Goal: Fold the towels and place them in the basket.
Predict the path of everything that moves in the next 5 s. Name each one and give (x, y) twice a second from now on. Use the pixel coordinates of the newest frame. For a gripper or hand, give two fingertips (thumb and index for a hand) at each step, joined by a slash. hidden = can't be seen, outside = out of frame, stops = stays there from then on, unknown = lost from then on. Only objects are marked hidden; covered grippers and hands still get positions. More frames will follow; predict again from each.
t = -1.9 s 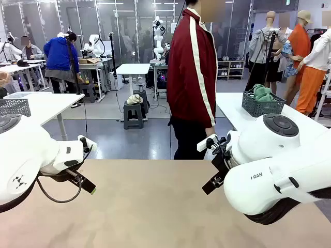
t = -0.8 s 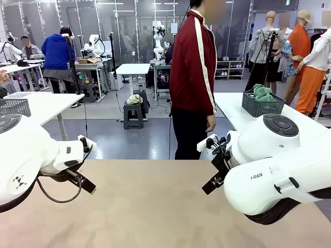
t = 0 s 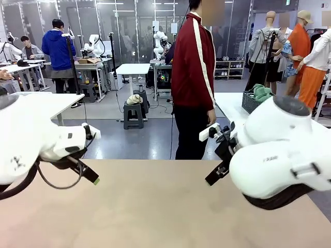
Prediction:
green towel: (262, 95) (262, 95) (262, 95) (262, 95) (262, 95) (262, 95) (262, 95) (262, 95) (262, 95) (259, 93) (253, 91)
dark gray plastic basket: (263, 104) (263, 104) (263, 104) (263, 104) (263, 104) (263, 104) (263, 104) (263, 104) (263, 104) (260, 103) (255, 102)
hand on the left: (214, 120)/(208, 126) (214, 121)/(208, 126) (215, 122)/(209, 127) (219, 125)/(213, 130) (223, 131)/(216, 136) (225, 137)/(217, 142) (225, 138)/(217, 144) (226, 140)/(217, 145) (239, 120)/(231, 126) (250, 105)/(246, 111) (258, 96)/(259, 103)
robot's left gripper: (96, 182)/(81, 170) (72, 148)/(59, 137) (35, 136)/(26, 125) (30, 137)/(22, 126) (27, 133)/(19, 122) outside outside outside outside outside outside
robot's right gripper: (226, 169)/(209, 182) (256, 140)/(238, 154) (280, 130)/(261, 146) (281, 131)/(262, 146) (284, 127)/(265, 142) (320, 68)/(300, 81) outside outside outside outside outside

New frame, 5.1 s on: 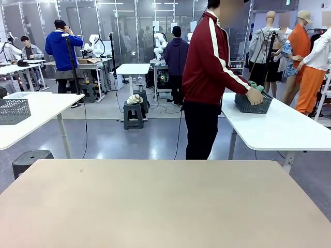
green towel: (252, 90) (247, 89) (241, 88) (240, 96) stops
dark gray plastic basket: (253, 101) (255, 87) (256, 74) (260, 64) (257, 84) (260, 103) (286, 120) (305, 124) stops
hand on the left: (260, 95)/(262, 101) (261, 82)/(263, 87) (262, 69)/(265, 73) (264, 61)/(268, 64) (262, 79)/(266, 84) (258, 99)/(261, 106) (242, 129)/(239, 136) (184, 144)/(177, 147) (200, 139)/(193, 142) (217, 134)/(209, 138) (228, 126)/(222, 131)
hand on the right: outside outside outside outside outside (252, 89)/(258, 88) (273, 108)/(280, 104) (288, 108)/(296, 105) (269, 100)/(275, 97) (250, 92)/(255, 90) (237, 89)/(241, 86)

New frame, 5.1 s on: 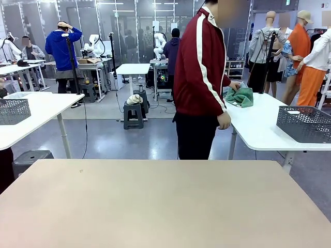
green towel: (239, 97) (240, 94) (220, 103) (173, 130) (163, 140) (162, 139) (156, 151) (153, 195) (153, 208) stops
hand on the left: (229, 123)/(223, 129) (223, 112)/(221, 118) (212, 96)/(212, 103) (168, 107)/(166, 113) (141, 118)/(139, 123) (130, 112)/(130, 120) (112, 111)/(112, 122) (109, 141)/(110, 151) (120, 169)/(122, 178) (124, 164)/(125, 175) (157, 150)/(161, 158)
hand on the right: (236, 90)/(240, 87) (238, 82)/(242, 79) (218, 86)/(222, 86) (188, 106)/(186, 112) (189, 116)/(187, 121) (193, 111)/(188, 119) (201, 110)/(198, 119) (199, 139)/(196, 148) (193, 169)/(193, 179) (195, 161)/(202, 170) (197, 140)/(202, 147)

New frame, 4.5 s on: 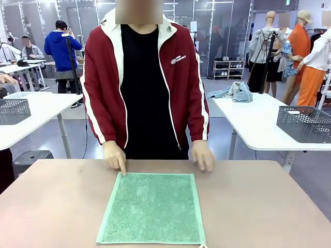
blue-gray towel: (242, 93) (242, 93) (242, 93) (242, 93) (242, 93) hidden hidden hidden (247, 88) (239, 98) (235, 101)
hand on the left: (124, 164)/(125, 175) (157, 150)/(161, 158) (186, 140)/(188, 146) (203, 141)/(199, 146) (216, 144)/(208, 148) (230, 141)/(227, 146) outside outside (239, 98)/(237, 106) (243, 84)/(243, 91) (244, 82)/(243, 89)
hand on the right: (195, 161)/(202, 170) (197, 140)/(202, 147) (201, 124)/(203, 129) (210, 112)/(214, 114) (220, 102)/(227, 102) outside outside outside (247, 73)/(251, 71) outside outside
robot's left gripper: outside outside outside/(10, 63) (17, 105)/(47, 89) (17, 105)/(46, 88) (48, 125)/(67, 105) (70, 190)/(83, 165) (89, 221)/(97, 195) (92, 234)/(101, 208) (95, 235)/(104, 208) (95, 235)/(104, 209)
robot's right gripper: outside outside (281, 73)/(280, 87) (238, 113)/(242, 132) (239, 110)/(243, 130) (228, 131)/(231, 153) (219, 173)/(222, 198) (205, 207)/(204, 233) (207, 224)/outside stops

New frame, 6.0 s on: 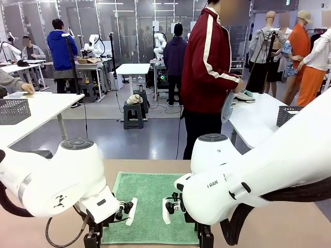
green towel: (153, 209) (153, 209) (152, 209) (151, 209) (151, 207) (149, 197) (148, 195) (148, 193) (149, 190) stops
blue-gray towel: (228, 105) (234, 105) (238, 105) (238, 102) (254, 101) (264, 107) hidden hidden hidden hidden hidden
hand on the left: (243, 86)/(238, 92) (251, 84)/(247, 91) (258, 82)/(253, 89) (260, 77)/(256, 84) (276, 75)/(274, 81) (273, 82)/(274, 88) outside outside outside outside outside
hand on the right: outside outside (242, 89)/(245, 91) outside outside (250, 78)/(254, 78) outside outside outside outside outside
robot's left gripper: outside/(107, 229) outside/(108, 235) (107, 240)/(107, 239) (104, 242)/(105, 240) (103, 235)/(104, 233) (99, 202)/(100, 201) (102, 186)/(103, 185) (103, 188)/(104, 187) (107, 180)/(107, 179) (114, 173)/(114, 173) (118, 175)/(118, 175)
robot's right gripper: (197, 234)/outside (197, 238)/outside (195, 243)/outside (196, 244)/(196, 245) (195, 239)/(195, 241) (195, 208)/(195, 209) (191, 189)/(191, 190) (190, 190)/(190, 191) (188, 180)/(188, 181) (189, 173)/(189, 174) (189, 180)/(189, 180)

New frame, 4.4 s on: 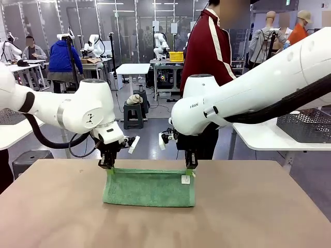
blue-gray towel: hidden hidden hidden hidden hidden (260, 117) hidden hidden hidden hidden (272, 135)
hand on the left: outside outside outside outside outside (257, 116)/(254, 122) outside outside (270, 135)/(267, 138) outside outside
robot's left gripper: (112, 173)/(113, 173) (118, 175)/(118, 174) (118, 180)/(119, 177) (115, 174)/(120, 164) (111, 167)/(117, 156) (82, 165)/(88, 152) (69, 174)/(76, 159) (53, 178)/(61, 164) (46, 177)/(56, 165) stops
robot's right gripper: (188, 173)/(188, 174) (189, 179)/(189, 179) (188, 180)/(188, 182) (188, 170)/(189, 179) (184, 165)/(182, 172) (191, 159)/(179, 161) (201, 170)/(188, 165) (201, 176)/(189, 169) (202, 175)/(189, 168) (202, 177)/(188, 171) (199, 181)/(186, 174)

